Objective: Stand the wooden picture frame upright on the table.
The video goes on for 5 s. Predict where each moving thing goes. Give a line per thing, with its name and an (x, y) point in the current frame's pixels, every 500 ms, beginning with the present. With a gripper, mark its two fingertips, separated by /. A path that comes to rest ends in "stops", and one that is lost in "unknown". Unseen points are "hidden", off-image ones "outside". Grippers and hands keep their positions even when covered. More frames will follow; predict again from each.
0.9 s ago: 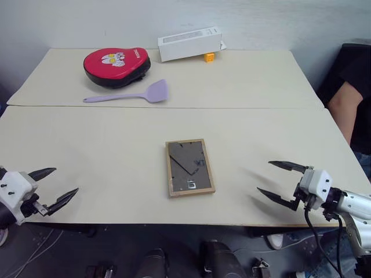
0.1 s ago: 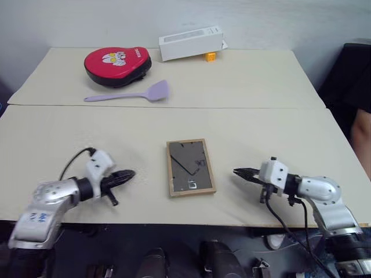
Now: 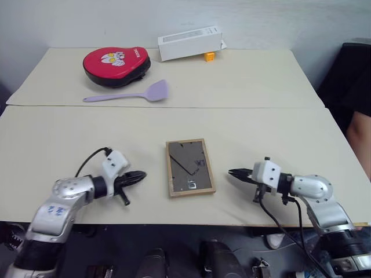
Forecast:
wooden picture frame: (190, 167) (189, 167) (188, 167) (189, 166) (187, 165) (184, 160) (175, 150) (183, 153) (184, 154) (182, 154) (179, 155)
left gripper: (145, 173)/(147, 175) (161, 169)/(161, 172) (149, 179)/(147, 181) (158, 178)/(153, 182) (181, 175)/(174, 181) (186, 178)/(182, 182) (177, 175)/(174, 178) (182, 180)/(178, 183) (182, 181)/(178, 184) (181, 181)/(177, 183) (178, 182)/(175, 184)
right gripper: (228, 170)/(228, 173) (216, 174)/(215, 177) (214, 177)/(214, 179) (213, 179)/(213, 181) (208, 179)/(208, 182) (211, 173)/(210, 179) (219, 146)/(215, 168) (179, 127)/(176, 160) (186, 135)/(181, 166) (183, 148)/(183, 182) (199, 140)/(197, 175)

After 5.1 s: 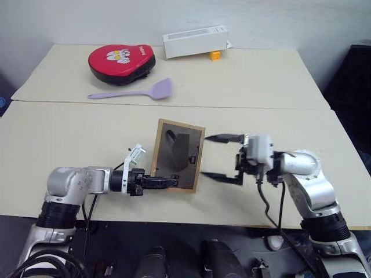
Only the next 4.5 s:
wooden picture frame: (178, 156) (177, 149) (184, 156) (181, 154) (174, 154) (179, 147) (202, 132) (231, 116) (243, 114) (246, 115)
left gripper: (178, 182)/(174, 185) (174, 170)/(169, 175) (182, 174)/(176, 180) (180, 164)/(174, 170) (168, 165)/(162, 170) (151, 163)/(150, 171) (138, 147)/(140, 159) (140, 135)/(149, 157) (140, 133)/(150, 158) (131, 142)/(142, 166)
right gripper: (204, 138)/(200, 173) (212, 130)/(209, 156) (198, 134)/(200, 145) (196, 135)/(198, 145) (190, 136)/(191, 147) (199, 132)/(199, 144) (215, 132)/(217, 139) (227, 134)/(234, 131) (230, 144)/(239, 138) (253, 155)/(248, 163)

